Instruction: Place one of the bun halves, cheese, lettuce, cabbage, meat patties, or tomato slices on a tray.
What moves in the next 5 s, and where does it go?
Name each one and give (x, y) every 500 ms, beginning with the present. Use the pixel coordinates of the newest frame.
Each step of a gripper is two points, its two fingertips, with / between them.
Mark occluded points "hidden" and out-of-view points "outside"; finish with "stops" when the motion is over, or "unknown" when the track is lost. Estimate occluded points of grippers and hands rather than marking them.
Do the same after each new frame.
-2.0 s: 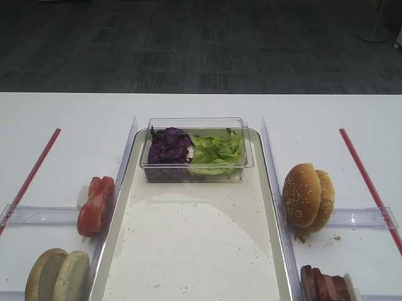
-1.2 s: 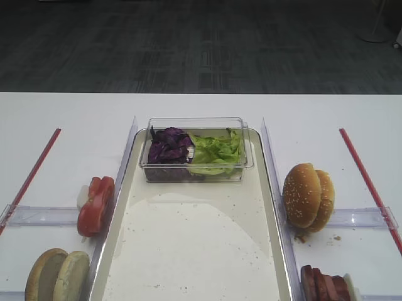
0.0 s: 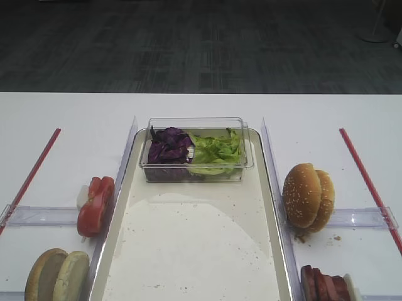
robot's left gripper: outside outside outside outside outside/(44, 217) (22, 244)/(72, 244) (34, 264)/(88, 261) (43, 274)/(96, 272) (43, 276)/(92, 278) (46, 279)/(88, 284) (61, 267)/(101, 272)

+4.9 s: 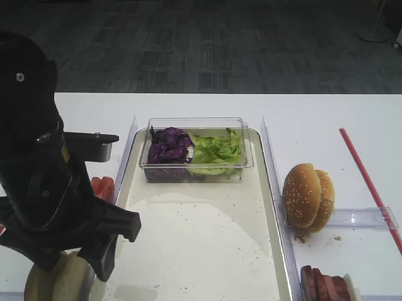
plain bottom bun half: (71, 278) (71, 278) (71, 278) (71, 278) (72, 280) (72, 280) (70, 279) (69, 279) (67, 277) (86, 259) (94, 258)
robot's left gripper: (60, 268)/(100, 273) (63, 266)/(102, 270) (65, 265)/(103, 270) (68, 270)/(104, 275) (69, 274)/(101, 279) (63, 276)/(83, 280) (68, 277)/(77, 279) (66, 275)/(70, 276) (64, 277)/(67, 277) (83, 241)/(86, 242) (93, 242)/(95, 242)

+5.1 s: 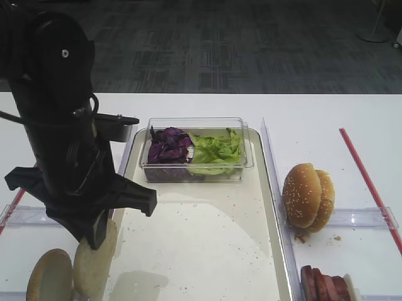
plain bottom bun half: (95, 258) (117, 264) (154, 251) (183, 218) (193, 228) (198, 222) (188, 233) (187, 232) (186, 230) stops
robot's left gripper: (93, 242)/(95, 243) (116, 255)/(118, 256) (148, 241)/(150, 241) (174, 198)/(175, 197) (185, 215)/(186, 215) (191, 210)/(193, 210) (182, 220)/(183, 220) (182, 220)/(183, 220) (180, 218)/(181, 218) stops

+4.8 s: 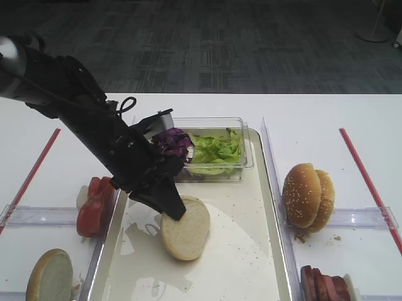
plain bottom bun half: (185, 228) (185, 228) (185, 227) (185, 227) (184, 228) (185, 244) stops
robot's left gripper: (180, 216)/(181, 216) (178, 217)/(182, 216) (175, 217)/(184, 216) (172, 217)/(186, 216) (169, 219)/(186, 217) (164, 218)/(182, 218) (163, 219)/(180, 219) (165, 205)/(183, 205) (144, 172)/(165, 172) (121, 155)/(143, 157) (92, 138)/(116, 143)

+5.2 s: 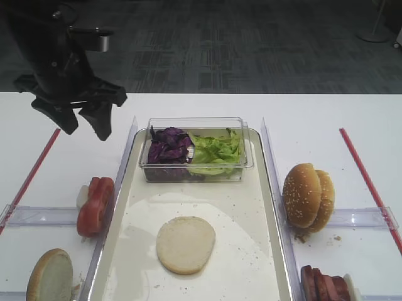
robot's left gripper: (77, 131)/(102, 135) (29, 121)/(54, 123) (21, 120)/(49, 122) (21, 120)/(53, 122) (3, 100)/(38, 103) outside outside outside outside outside outside

